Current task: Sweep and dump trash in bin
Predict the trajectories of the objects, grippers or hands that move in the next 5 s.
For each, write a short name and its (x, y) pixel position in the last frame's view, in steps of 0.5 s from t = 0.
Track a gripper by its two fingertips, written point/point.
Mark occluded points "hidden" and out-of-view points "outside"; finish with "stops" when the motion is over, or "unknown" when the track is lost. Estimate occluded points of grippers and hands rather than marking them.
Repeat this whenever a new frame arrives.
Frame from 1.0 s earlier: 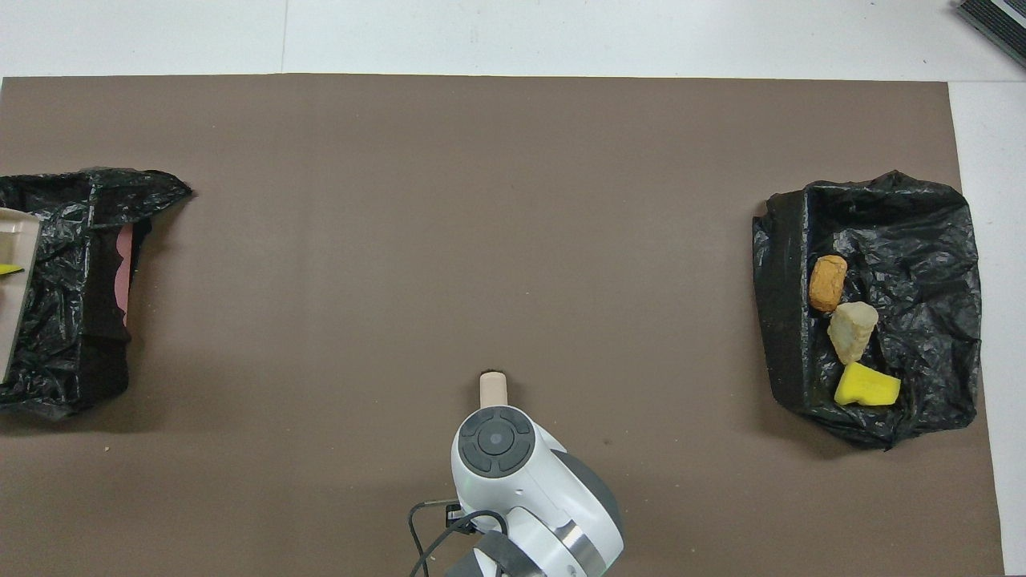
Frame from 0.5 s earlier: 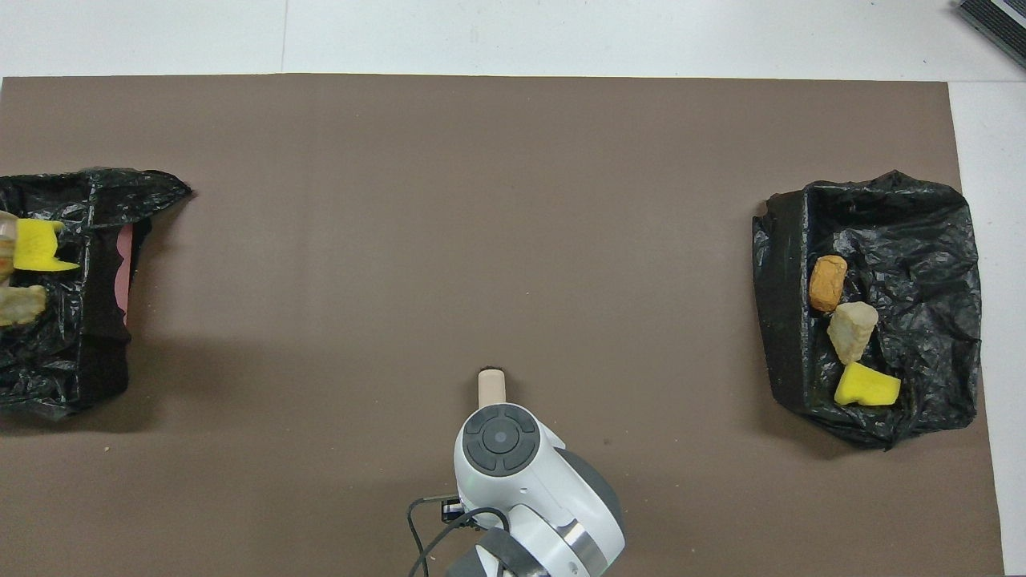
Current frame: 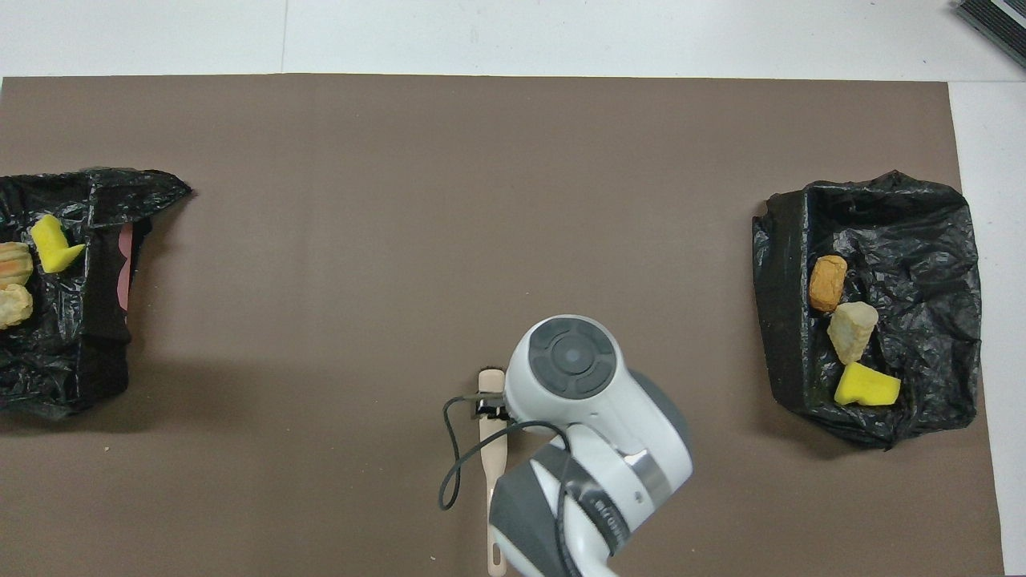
beige dustpan: hidden hidden (19, 261) (101, 238) (240, 204) (344, 197) (456, 210) (502, 232) (496, 236) stops
robot's left gripper: outside outside outside outside (195, 297)/(170, 289) (350, 287)/(325, 285) (462, 298)/(440, 297) (504, 314)/(484, 313) (501, 311)/(482, 311) (490, 290)/(430, 293) (418, 243)/(355, 255)
robot's right gripper: (560, 411)/(497, 412) (697, 307)/(628, 313) (873, 257)/(794, 263) (1023, 282)/(929, 283) (1024, 308)/(932, 310) outside/(939, 318) outside/(940, 306) stops

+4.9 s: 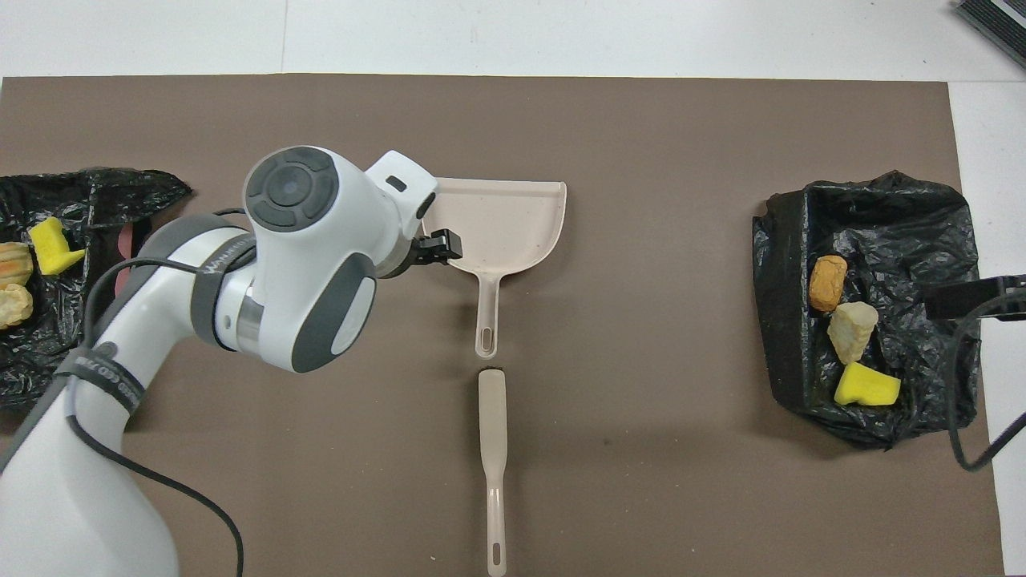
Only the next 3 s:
robot's left gripper: (443, 256)/(381, 267) (310, 213)/(242, 225) (173, 214)/(101, 218) (131, 235)/(51, 235) (101, 269)/(13, 269) (100, 286)/(10, 285) (100, 286)/(10, 284)

